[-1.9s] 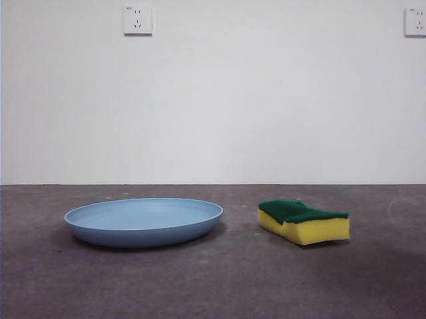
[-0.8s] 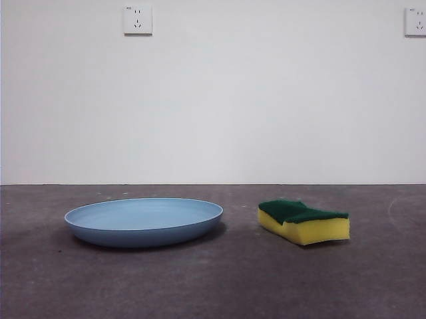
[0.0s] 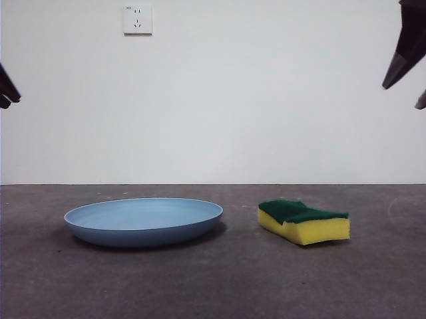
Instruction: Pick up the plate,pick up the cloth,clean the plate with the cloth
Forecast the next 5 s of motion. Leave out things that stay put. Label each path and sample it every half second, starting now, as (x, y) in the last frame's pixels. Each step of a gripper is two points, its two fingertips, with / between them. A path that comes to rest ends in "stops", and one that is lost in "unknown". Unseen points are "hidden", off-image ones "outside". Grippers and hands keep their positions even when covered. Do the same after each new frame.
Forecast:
blue plate: (143, 222) (143, 222) (143, 222) (144, 196) (128, 136) (112, 111) (126, 132) (171, 190) (210, 174) (226, 162) (244, 147)
yellow and green sponge: (303, 222) (303, 222) (303, 222) (303, 222) (303, 222) (301, 223) (290, 203) (258, 124) (213, 155) (243, 150) (230, 151)
left gripper: (19, 100)/(7, 107) (72, 159)/(33, 181) (89, 200)/(61, 211) (94, 188)/(80, 192) (77, 123)/(69, 125) (63, 97)/(57, 99) (77, 113)/(71, 114) (121, 164)/(115, 164) (151, 151)/(144, 151) (164, 146)/(157, 148) (180, 133)/(174, 136)
right gripper: (384, 88)/(417, 108) (379, 84)/(421, 111) (379, 84)/(421, 111) (362, 84)/(403, 109) (313, 138)/(346, 148) (288, 209)/(313, 208) (287, 200)/(297, 199) (258, 119)/(267, 118) (214, 144)/(225, 143) (240, 148)/(249, 145) (231, 145)/(240, 145)

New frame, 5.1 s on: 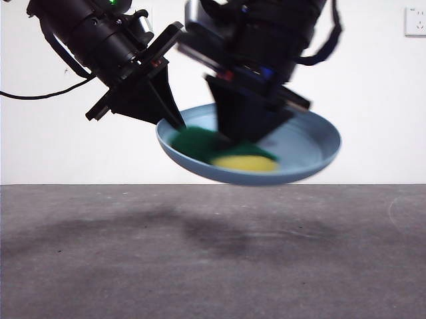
blue plate: (248, 144) (229, 152) (236, 147) (150, 194) (134, 211) (134, 222) stops
yellow and green sponge: (223, 152) (258, 129) (266, 146) (295, 66) (322, 5) (320, 2) (287, 138) (295, 218) (302, 219) stops
left gripper: (184, 130)/(178, 133) (162, 143)/(156, 146) (171, 140)/(165, 142) (104, 162)/(99, 162) (88, 193)/(82, 193) (101, 206)/(67, 203) (100, 55)/(59, 63) (70, 1)/(27, 14) (65, 1)/(23, 16) (63, 0)/(42, 6) outside
right gripper: (225, 145)/(235, 145) (256, 130)/(264, 128) (262, 144)/(273, 143) (293, 62)/(302, 60) outside outside (282, 143)/(291, 140) (278, 219)/(308, 208) (268, 173)/(309, 177) (310, 42)/(317, 43) outside

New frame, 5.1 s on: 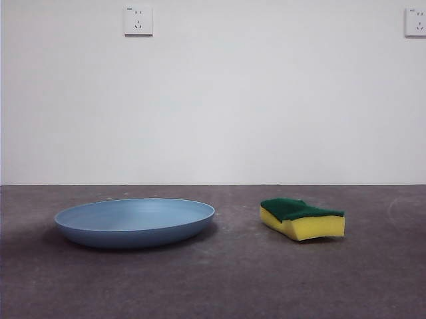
left gripper: outside (13, 0)/(5, 3) (17, 21)/(14, 28) outside outside outside outside outside outside outside outside

